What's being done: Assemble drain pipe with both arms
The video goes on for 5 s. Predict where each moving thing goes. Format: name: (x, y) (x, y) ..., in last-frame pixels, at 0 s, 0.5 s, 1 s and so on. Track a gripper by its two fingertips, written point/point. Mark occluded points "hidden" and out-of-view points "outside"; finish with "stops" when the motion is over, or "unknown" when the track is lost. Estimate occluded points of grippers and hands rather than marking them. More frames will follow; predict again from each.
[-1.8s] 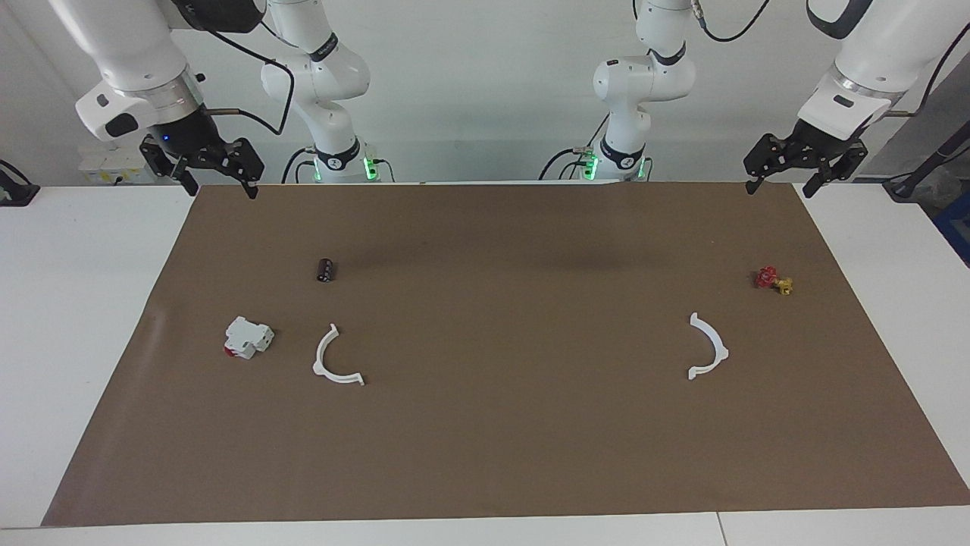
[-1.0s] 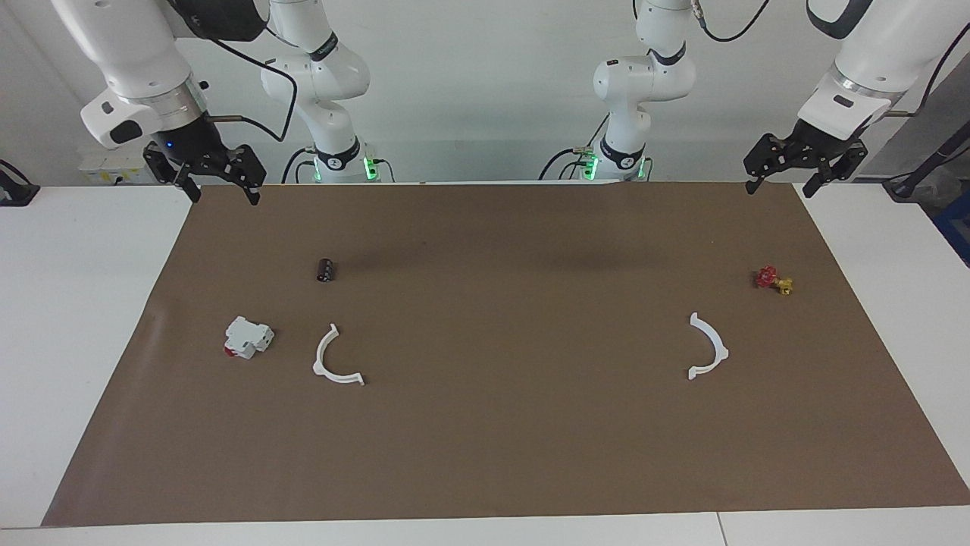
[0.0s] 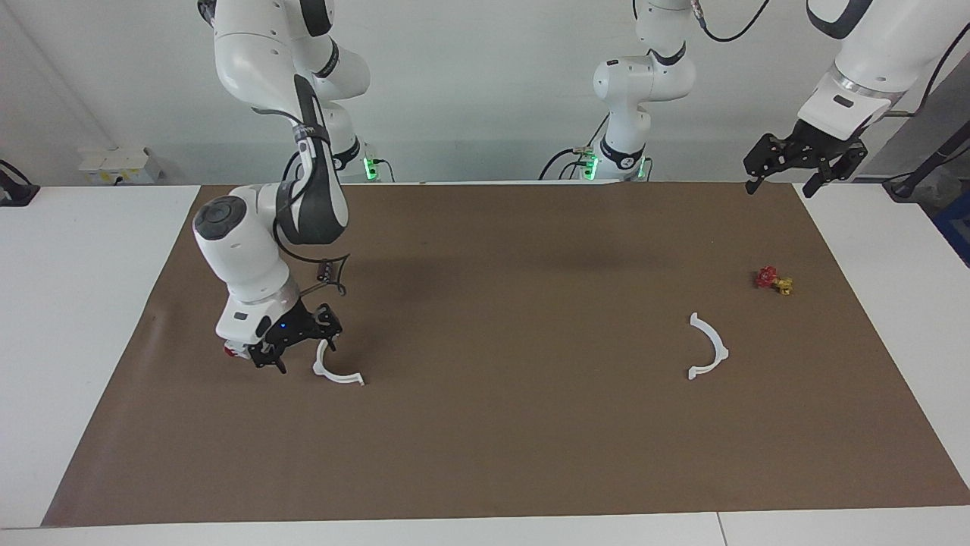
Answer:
white half-ring pipe clamp: (336, 356) (336, 356) (336, 357) (336, 359) (394, 346) (455, 327) (474, 319) stops
robot's left gripper: (754, 189)/(807, 191) (754, 189)/(807, 191) (754, 189)/(807, 191) (754, 189)/(807, 191) (754, 189)/(807, 191) (754, 189)/(807, 191) (752, 185)/(805, 188) (739, 222)/(787, 224) (725, 273)/(769, 274) (712, 309)/(755, 312) (707, 337)/(747, 344)
robot's right gripper: (286, 370)/(331, 350) (297, 389)/(335, 363) (307, 384)/(332, 367) (316, 379)/(325, 374) (387, 355)/(397, 352) (448, 332)/(457, 329) (458, 326)/(467, 324) (460, 327)/(469, 324) (459, 327)/(469, 324) (450, 328)/(482, 320) (404, 318)/(450, 314)

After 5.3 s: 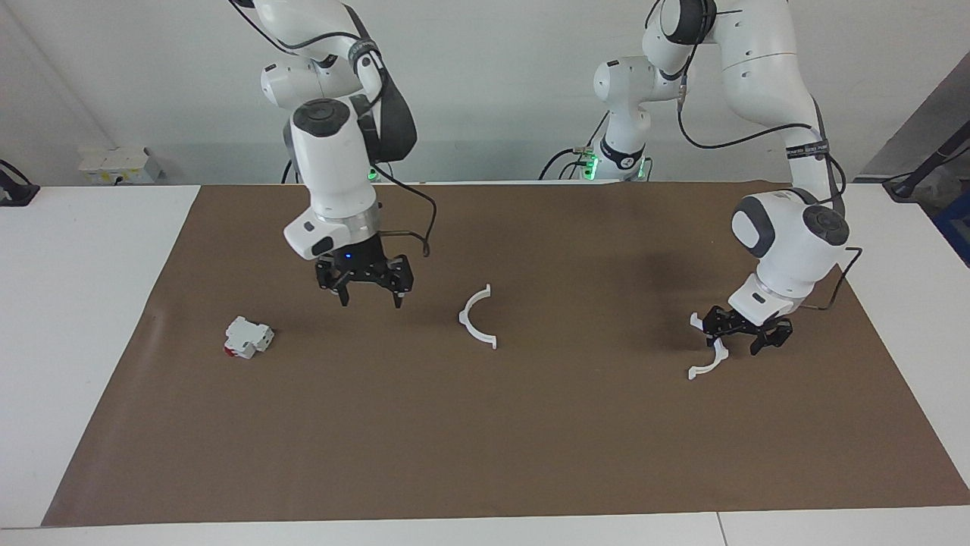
white half-ring pipe clamp: (709, 346) (709, 346) (709, 346) (709, 346) (709, 346) (707, 345) (695, 338) (619, 331) (567, 326) (529, 322) (513, 317)
robot's left gripper: (714, 346)/(754, 353) (712, 348)/(750, 356) (711, 349)/(747, 356) (712, 350)/(744, 357) (713, 351)/(739, 357) (719, 351)/(728, 353) (689, 341)/(698, 342) (620, 336)/(629, 336) (565, 325)/(574, 324) (533, 321)/(541, 320) (520, 316)/(528, 315)
robot's right gripper: (346, 303)/(395, 305) (248, 254)/(300, 259) (207, 194)/(263, 198) (215, 198)/(270, 200) stops

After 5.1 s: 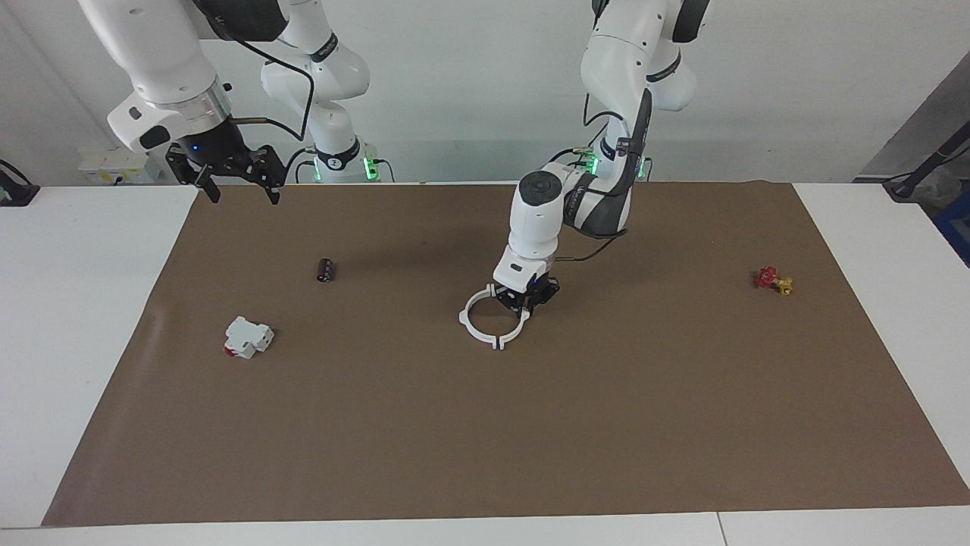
robot's left gripper: (519, 315)/(527, 314) (517, 315)/(525, 313) (516, 316)/(525, 315) (516, 316)/(525, 315) (516, 316)/(525, 315) (516, 316)/(525, 315) (516, 316)/(524, 314) (509, 316)/(531, 312) (501, 315)/(540, 309) (545, 309)/(586, 301) (618, 288)/(661, 285)

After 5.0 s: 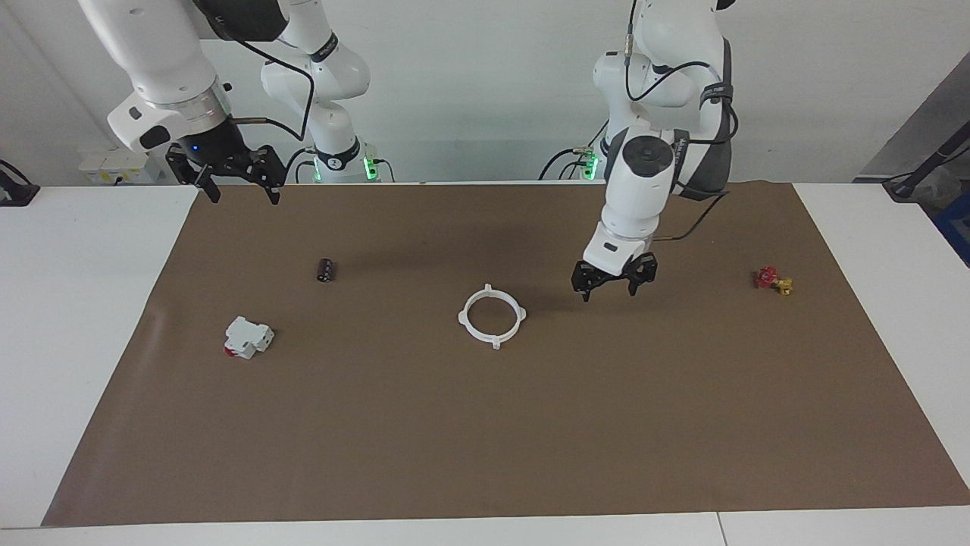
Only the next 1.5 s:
robot's left gripper: (613, 289)/(656, 286) (689, 256)/(733, 256) (740, 215)/(791, 217) (756, 196)/(810, 199)

